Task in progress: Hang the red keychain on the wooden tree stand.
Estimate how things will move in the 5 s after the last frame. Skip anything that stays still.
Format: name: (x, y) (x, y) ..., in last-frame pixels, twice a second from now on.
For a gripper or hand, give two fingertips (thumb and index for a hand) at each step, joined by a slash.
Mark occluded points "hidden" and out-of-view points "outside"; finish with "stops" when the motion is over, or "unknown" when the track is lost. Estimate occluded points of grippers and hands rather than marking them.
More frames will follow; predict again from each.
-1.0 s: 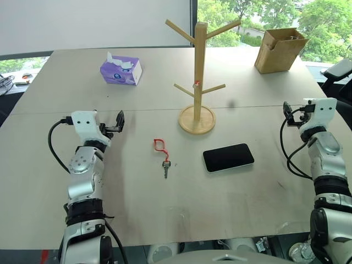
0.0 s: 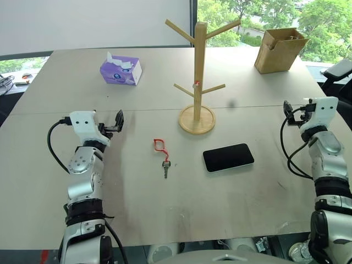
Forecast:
smartphone: (228, 158) (229, 159) (234, 140) (234, 57) (221, 62) (207, 68) stops
left gripper: (95, 111)/(121, 110) (95, 111)/(121, 110) (95, 111)/(121, 110) (95, 110)/(121, 110) (97, 110)/(123, 109) (99, 110)/(125, 109) (114, 123)/(140, 121) (134, 141)/(159, 141) (148, 147)/(173, 148) (155, 150)/(174, 152) (162, 148)/(167, 150)
right gripper: (285, 101)/(311, 99) (285, 101)/(310, 99) (285, 101)/(310, 99) (282, 108)/(305, 104) (270, 143)/(284, 128) (259, 178)/(262, 151) (258, 186)/(259, 157) (259, 184)/(260, 155) (261, 183)/(264, 155) (263, 184)/(266, 155) (263, 182)/(266, 153)
human hand: outside (323, 96)/(312, 89) (249, 145)/(220, 135) (244, 53)/(236, 70) outside outside outside outside outside outside outside

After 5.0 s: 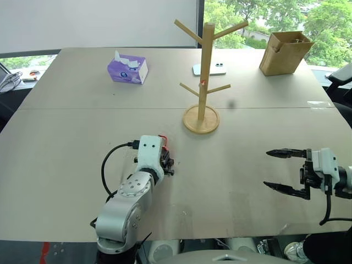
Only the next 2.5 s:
red keychain with key: (166, 154) (163, 151) (165, 127) (177, 116) (189, 106) (206, 99)
left gripper: (162, 148)/(167, 150) (159, 146)/(162, 147) (164, 128)/(168, 130) (175, 116)/(180, 120) (186, 105)/(192, 109) (191, 92)/(206, 99)
right gripper: (263, 182)/(266, 153) (262, 179)/(265, 150) (269, 134)/(276, 106) (272, 127)/(280, 100) (276, 121)/(284, 93) (278, 116)/(288, 88)

